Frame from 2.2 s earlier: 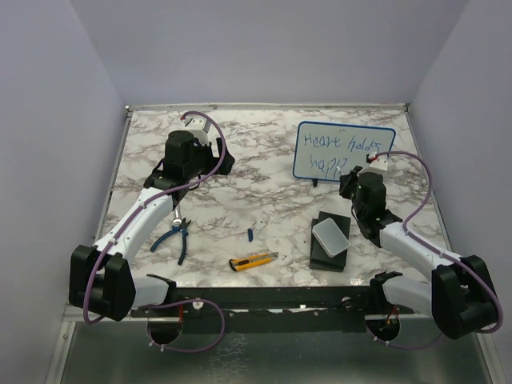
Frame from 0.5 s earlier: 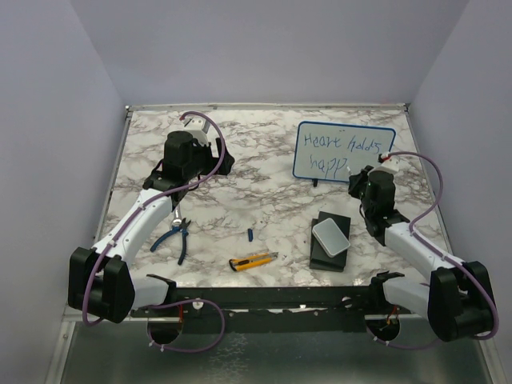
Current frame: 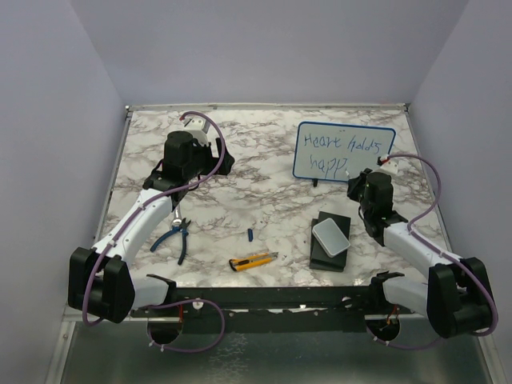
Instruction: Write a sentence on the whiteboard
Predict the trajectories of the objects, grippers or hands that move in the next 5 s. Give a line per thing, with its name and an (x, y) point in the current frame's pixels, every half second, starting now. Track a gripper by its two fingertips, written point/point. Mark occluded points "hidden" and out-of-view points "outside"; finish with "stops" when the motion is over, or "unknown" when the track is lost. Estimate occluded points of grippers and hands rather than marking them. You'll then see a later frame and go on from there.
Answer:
white marker pen: (350, 179) (354, 175) (353, 174) (353, 173) (356, 170) (355, 174) (354, 176) (354, 177) (354, 176) stops
robot's right gripper: (352, 181)/(353, 181) (355, 177)/(356, 177) (355, 176)/(355, 176) (354, 175)/(355, 175) (358, 171)/(359, 171) (357, 175)/(358, 175) (356, 177)/(356, 177) (355, 181)/(356, 181) (355, 180)/(356, 181) (357, 175)/(358, 176) (359, 174)/(360, 175)

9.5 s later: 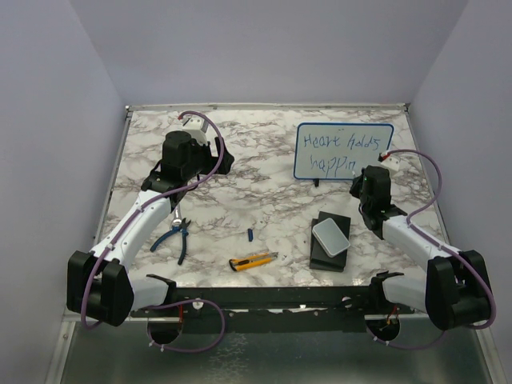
white marker pen: (356, 178) (359, 177) (362, 175) (363, 173) (364, 173) (365, 172) (366, 170) (365, 169) (362, 170) (362, 175) (366, 174)
robot's right gripper: (357, 180)/(358, 180) (359, 179)/(360, 179) (369, 177)/(370, 177) (367, 172)/(368, 172) (364, 173)/(365, 174) (367, 174)/(367, 174) (368, 170)/(368, 170) (365, 169)/(366, 169) (364, 171)/(365, 171) (363, 177)/(364, 177) (367, 177)/(368, 177)

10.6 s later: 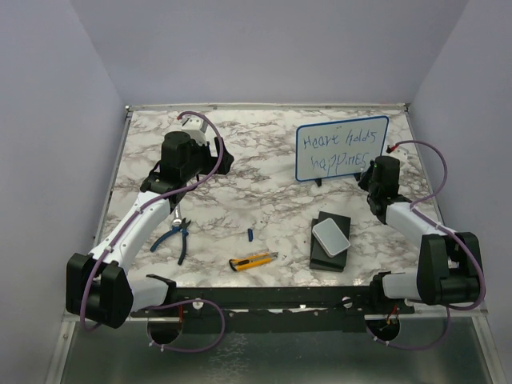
white marker pen: (366, 174) (370, 171) (373, 167) (376, 164) (374, 162) (371, 165) (373, 168) stops
robot's right gripper: (365, 175)/(366, 175) (375, 170)/(376, 170) (380, 166)/(380, 166) (378, 162)/(378, 162) (374, 161)/(374, 161) (371, 165)/(372, 165) (372, 168)/(373, 169) (371, 171)/(372, 171) (375, 169)/(376, 169) stops

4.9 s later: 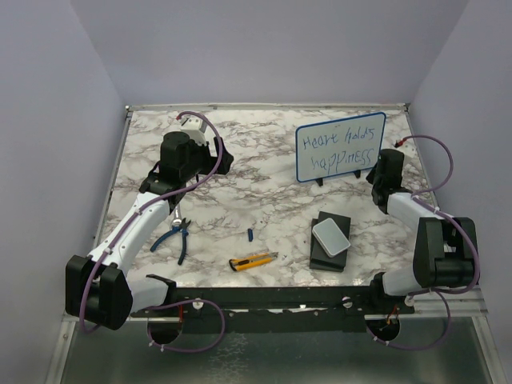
white marker pen: (376, 170) (375, 170) (380, 174) (372, 163) (357, 165) (341, 177) (325, 190) (319, 194) (319, 192) (327, 185) (329, 184)
robot's left gripper: (209, 154)/(232, 157) (209, 154)/(232, 157) (209, 154)/(232, 157) (209, 156)/(232, 158) (224, 196)/(246, 200) (234, 239)/(253, 239) (246, 237)/(261, 235) (256, 237)/(269, 235) (262, 232)/(275, 231) (264, 206)/(282, 212) (249, 197)/(263, 207)
robot's right gripper: (377, 171)/(378, 172) (376, 168)/(377, 168) (378, 170)/(379, 171) (381, 159)/(382, 160) (338, 171)/(338, 171) (319, 191)/(319, 191) (318, 194)/(319, 194) (320, 193)/(320, 193) (322, 192)/(323, 192) (330, 181)/(331, 181) (331, 186)/(332, 186)

